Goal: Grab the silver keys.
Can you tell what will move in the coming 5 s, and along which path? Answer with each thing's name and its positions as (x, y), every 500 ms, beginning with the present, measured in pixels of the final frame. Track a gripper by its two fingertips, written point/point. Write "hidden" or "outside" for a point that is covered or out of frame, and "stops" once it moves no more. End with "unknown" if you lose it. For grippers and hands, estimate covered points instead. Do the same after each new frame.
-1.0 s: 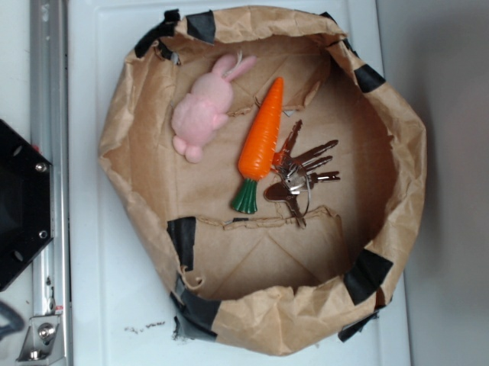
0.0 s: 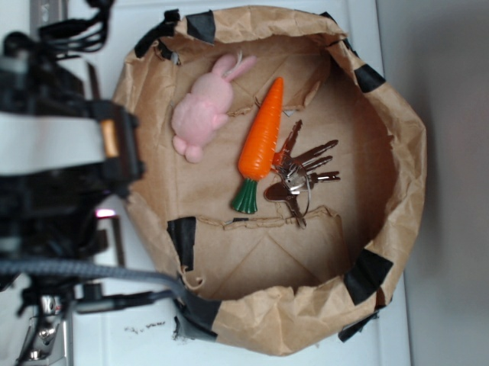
black robot gripper: (96, 221)/(88, 103) (159, 224)/(185, 116) (225, 213)/(273, 123) (266, 192)/(328, 123) (269, 187)/(333, 123) (267, 188)/(331, 125) (264, 190)/(329, 128) (259, 198)/(327, 142) (267, 198)/(336, 146) (265, 195)/(333, 147) (258, 201)/(324, 159)

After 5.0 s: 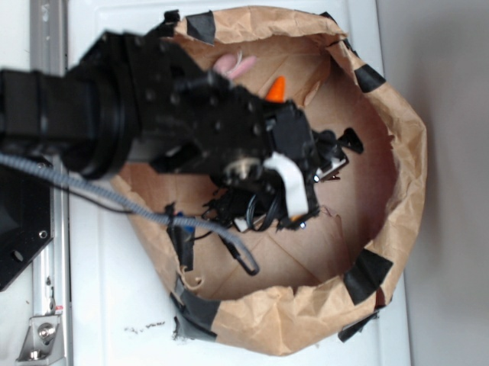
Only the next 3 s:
black robot gripper: (258, 201)/(324, 159) (259, 198)/(318, 165) (274, 192)/(308, 172) (286, 186)/(301, 177) (286, 183)/(300, 175) (301, 85)/(315, 75) (260, 90)/(272, 78)

